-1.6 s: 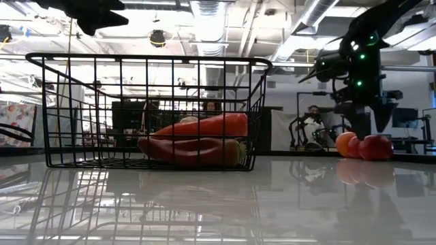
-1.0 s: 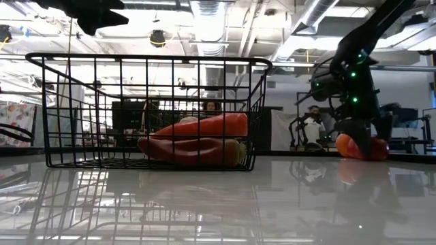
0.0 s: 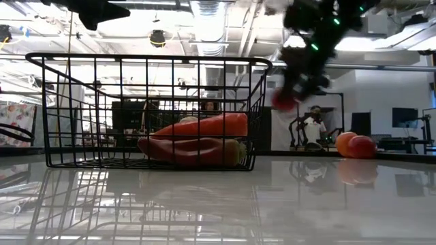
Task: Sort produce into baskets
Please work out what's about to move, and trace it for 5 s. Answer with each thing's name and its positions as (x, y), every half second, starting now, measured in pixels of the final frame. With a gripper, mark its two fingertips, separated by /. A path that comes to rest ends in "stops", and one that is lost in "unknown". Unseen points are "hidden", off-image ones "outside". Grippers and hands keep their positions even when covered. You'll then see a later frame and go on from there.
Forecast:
round red fruit: (362, 147) (362, 147) (362, 147) (362, 147) (362, 147) (356, 147) (335, 147) (307, 147) (278, 146) (261, 145) (256, 146)
robot's right gripper: (279, 103)/(294, 109) (206, 78)/(221, 84) (244, 84)/(258, 83) (317, 128)/(336, 122) (340, 138)/(363, 129) (340, 147)/(364, 139) (309, 134)/(331, 135) (295, 122)/(314, 123) (279, 134)/(296, 135) (274, 122)/(282, 121) (259, 127)/(267, 125)

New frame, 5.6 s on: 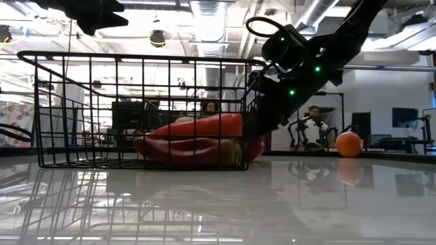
round red fruit: (249, 146) (256, 117) (263, 89) hidden hidden hidden hidden hidden hidden hidden hidden
orange: (349, 144) (349, 144) (349, 144) (349, 144) (349, 144) (349, 144) (349, 144) (348, 144) (342, 144) (337, 144) (337, 144)
robot's right gripper: (243, 151)/(251, 147) (258, 140)/(264, 137) (253, 83)/(262, 88) (205, 71)/(218, 78) (209, 78)/(222, 83) (286, 109)/(305, 102) (315, 127)/(335, 121) (326, 140)/(345, 132) (327, 144)/(347, 138) (316, 141)/(331, 133) (308, 138)/(318, 126)

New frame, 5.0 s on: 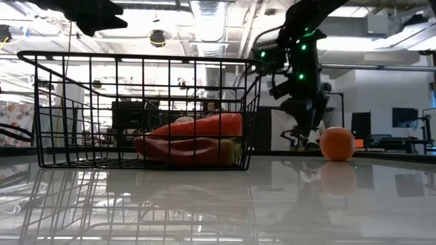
orange: (337, 144) (337, 144) (337, 144) (331, 136) (285, 95) hidden hidden hidden hidden hidden hidden
robot's left gripper: (127, 25)/(123, 14) (127, 22)/(123, 9) (127, 22)/(123, 10) (127, 22)/(123, 10) (128, 21)/(124, 8) (129, 16)/(125, 3) (129, 17)/(125, 5) (129, 13)/(124, 1) (102, 5)/outside (105, 22)/(105, 8) (108, 34)/(107, 24)
robot's right gripper: (308, 138)/(318, 126) (308, 123)/(325, 121) (320, 147)/(337, 141) (317, 136)/(333, 134) (264, 73)/(278, 85) (219, 63)/(234, 77) (198, 67)/(216, 80) (236, 63)/(254, 74) (281, 68)/(295, 82) (309, 62)/(319, 76) (317, 66)/(318, 79)

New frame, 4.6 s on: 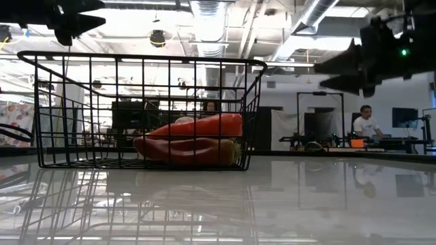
robot's left gripper: (105, 21)/(105, 8) (110, 40)/(108, 30) (118, 53)/(114, 41) (118, 64)/(116, 53) stops
robot's right gripper: (313, 69)/(320, 84) (319, 60)/(317, 75) (319, 66)/(315, 83) (316, 78)/(315, 97) (325, 70)/(319, 89) (339, 70)/(330, 89) (341, 85)/(333, 102) stops

